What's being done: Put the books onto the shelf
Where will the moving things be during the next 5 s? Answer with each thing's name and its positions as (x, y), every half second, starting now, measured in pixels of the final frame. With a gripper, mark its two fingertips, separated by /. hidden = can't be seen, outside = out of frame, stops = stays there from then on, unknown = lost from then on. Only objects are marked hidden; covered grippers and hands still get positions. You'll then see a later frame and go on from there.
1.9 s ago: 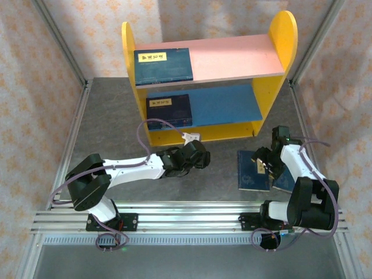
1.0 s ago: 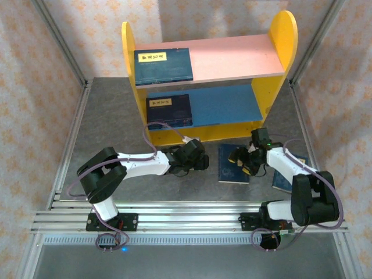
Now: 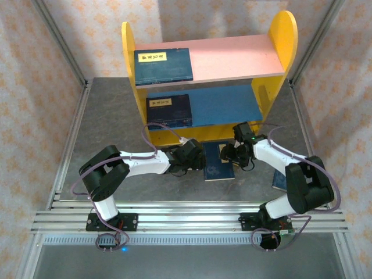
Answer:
blue book with yellow label and illustration: (218, 161) (215, 161) (207, 162) (206, 162) (206, 162) (206, 161) (206, 161) (206, 160) (206, 157) (203, 156) (199, 157)
robot's left gripper: (191, 161)/(202, 161) (191, 163)/(202, 162) (192, 163)/(203, 162) (192, 163)/(203, 162) (193, 163)/(201, 161) (193, 163)/(199, 161) (193, 162)/(198, 160) (193, 160)/(197, 159) (206, 154)/(209, 153) (203, 155)/(208, 154) (193, 162)/(198, 162)
robot's right gripper: (223, 158)/(233, 162) (221, 159)/(230, 162) (214, 164)/(220, 166) (215, 165)/(219, 166) (215, 165)/(219, 166) (215, 165)/(219, 166) (215, 165)/(219, 166) (214, 165)/(218, 166) (211, 164)/(215, 165) (205, 163)/(208, 164) (204, 164)/(207, 164)

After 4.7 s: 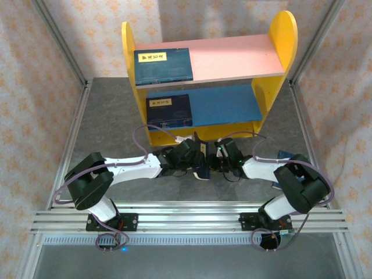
blue book with yellow label and illustration: (201, 157) (198, 157) (195, 157) (190, 115) (178, 52) (171, 9) (169, 2) (173, 4) (174, 9) (183, 36) (183, 66)
robot's left gripper: (196, 159)/(203, 158) (192, 163)/(196, 163) (192, 160)/(194, 160) (182, 123)/(183, 124) (186, 59)/(188, 60) (158, 7)/(160, 6) (168, 8)/(169, 7) (171, 10)/(172, 9) (169, 18)/(174, 14) (146, 49)/(156, 47) (143, 75)/(155, 76)
robot's right gripper: (204, 163)/(207, 164) (203, 165)/(207, 166) (206, 167)/(213, 168) (225, 128)/(236, 129) (225, 87)/(238, 88) (209, 50)/(222, 55) (191, 29)/(201, 39) (185, 23)/(188, 30) (185, 27)/(185, 28) (201, 55)/(201, 55) (203, 81)/(203, 81)

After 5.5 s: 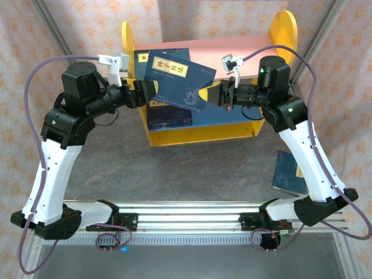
blue book with yellow label and illustration: (178, 81) (175, 87) (172, 80) (170, 59) (171, 43) (168, 42) (167, 45) (165, 49) (161, 54) (161, 54) (161, 57)
robot's left gripper: (142, 82)/(156, 83) (149, 86)/(158, 89) (154, 85)/(155, 85) (150, 59)/(151, 59) (153, 48)/(154, 48) (140, 49)/(146, 46) (109, 52)/(119, 50) (114, 61)/(124, 59) stops
robot's right gripper: (200, 92)/(201, 91) (197, 98)/(197, 97) (196, 91)/(198, 89) (195, 68)/(205, 68) (193, 50)/(196, 51) (193, 47)/(193, 47) (190, 49)/(191, 50) (183, 53)/(184, 53) (180, 58)/(181, 58) stops

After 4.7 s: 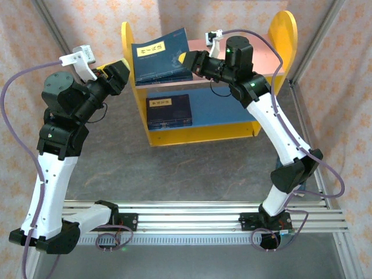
blue book with yellow label and illustration: (161, 55) (161, 59) (164, 62) stops
robot's left gripper: (114, 63)/(124, 61) (115, 63)/(124, 61) (116, 63)/(125, 60) (118, 63)/(127, 61) (120, 63)/(129, 61) (124, 64)/(134, 63) (141, 75)/(151, 74) (150, 81)/(160, 81) stops
robot's right gripper: (180, 59)/(181, 60) (178, 63)/(181, 65) (178, 63)/(187, 64) (187, 61)/(198, 63) (184, 62)/(193, 63) (182, 61)/(191, 62) (183, 61)/(193, 62) (187, 65)/(197, 66) (187, 71)/(196, 71) stops

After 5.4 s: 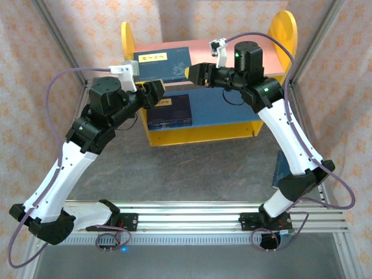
robot's left gripper: (151, 82)/(161, 82) (150, 83)/(161, 82) (150, 82)/(161, 81) (149, 81)/(161, 81) (134, 81)/(146, 80) (120, 80)/(134, 79) (122, 113)/(136, 112) (140, 131)/(152, 131) (142, 131)/(154, 131) (147, 134)/(159, 133) (154, 134)/(164, 133)
robot's right gripper: (185, 73)/(193, 72) (185, 73)/(193, 73) (185, 73)/(193, 73) (184, 72)/(192, 72) (183, 71)/(193, 71) (185, 72)/(194, 72) (220, 114)/(234, 115) (265, 146)/(276, 156) (271, 156)/(283, 170) (258, 161)/(270, 174) (245, 159)/(257, 171)

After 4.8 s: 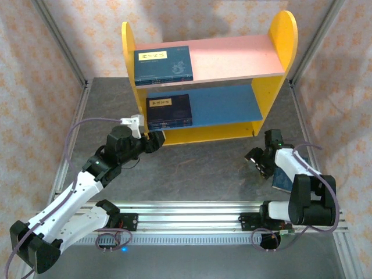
blue book with yellow label: (290, 173) (290, 173) (290, 173) (263, 169) (236, 165) (216, 162) (225, 164) (228, 164) (228, 164) (227, 165) (220, 166)
robot's left gripper: (153, 134)/(163, 133) (154, 134)/(164, 133) (154, 135)/(164, 134) (158, 138)/(169, 137) (166, 144)/(176, 144) (168, 146)/(178, 146) (176, 148)/(186, 149) (181, 153)/(191, 153) (191, 157)/(200, 158) (193, 158)/(202, 159) (193, 162)/(202, 162)
robot's right gripper: (248, 160)/(260, 172) (266, 148)/(278, 162) (277, 160)/(288, 176) (267, 158)/(278, 173) (228, 152)/(240, 163) (200, 158)/(214, 167) (215, 163)/(231, 170) (217, 163)/(232, 169) (237, 153)/(253, 162) (234, 161)/(247, 168) (223, 169)/(236, 175)

